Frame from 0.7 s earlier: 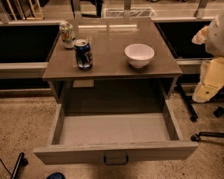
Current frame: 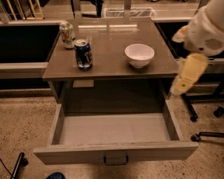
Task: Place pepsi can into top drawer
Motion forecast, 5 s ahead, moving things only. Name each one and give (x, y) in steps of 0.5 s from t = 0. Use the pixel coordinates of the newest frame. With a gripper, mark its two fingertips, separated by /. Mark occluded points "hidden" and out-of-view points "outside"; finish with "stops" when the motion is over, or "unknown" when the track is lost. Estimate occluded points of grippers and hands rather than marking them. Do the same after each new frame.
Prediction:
blue Pepsi can: (83, 55) (83, 55) (83, 55) (83, 55) (83, 55) (83, 55) (83, 55) (84, 54) (81, 56) (78, 65) (80, 72)
robot gripper: (174, 92)/(180, 60) (131, 83)/(138, 57) (112, 79)/(119, 56) (103, 76)/(111, 55) (91, 72)/(99, 52) (85, 70)/(93, 51) (78, 68)/(87, 49) (79, 63)/(84, 52) (78, 65)/(82, 54) (78, 75)/(80, 61) (81, 82)/(82, 68)

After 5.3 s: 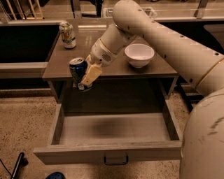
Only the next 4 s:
blue Pepsi can: (81, 74) (85, 80) (95, 91) (95, 95) (101, 105) (105, 114) stops
robot gripper: (82, 84)/(83, 70) (87, 90)/(88, 77) (96, 102)/(95, 88) (96, 106)/(96, 93) (102, 115)/(101, 102) (107, 123)/(105, 110) (107, 124)/(106, 111) (110, 126)/(107, 106) (115, 132)/(111, 95)

